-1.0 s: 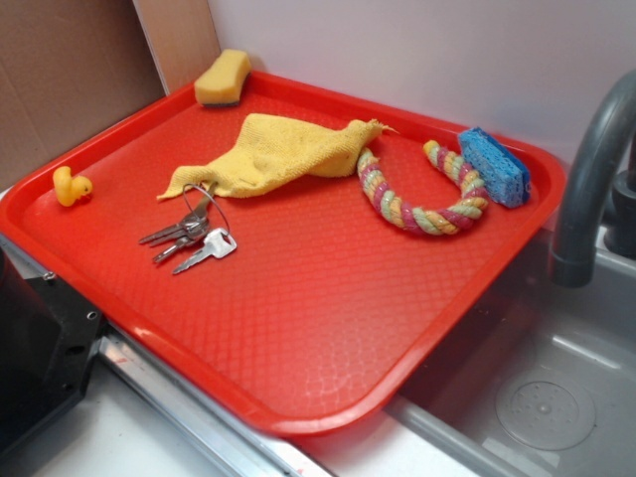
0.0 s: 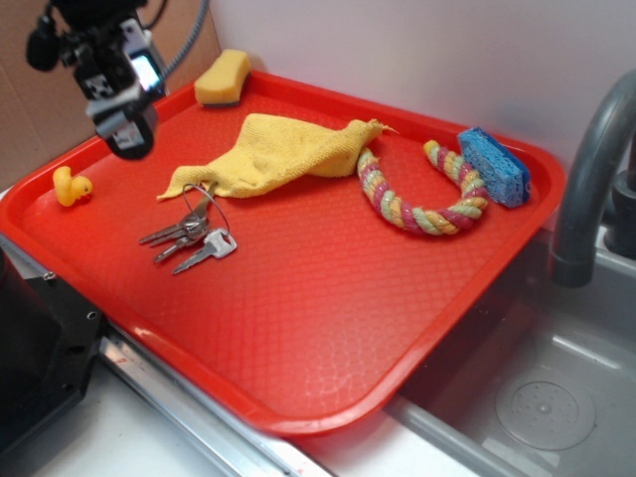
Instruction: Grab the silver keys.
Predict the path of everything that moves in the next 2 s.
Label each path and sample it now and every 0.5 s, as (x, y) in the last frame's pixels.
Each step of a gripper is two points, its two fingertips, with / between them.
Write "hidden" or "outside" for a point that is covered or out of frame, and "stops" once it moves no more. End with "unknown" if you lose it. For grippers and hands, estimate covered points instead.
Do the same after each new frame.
silver keys on a ring: (193, 235) (193, 235) (193, 235) (196, 235) (171, 205)
robot's right gripper: (160, 97)/(156, 138) (202, 180)/(174, 228) (222, 200)/(197, 243) (216, 213)/(205, 232) (179, 168)/(175, 180)

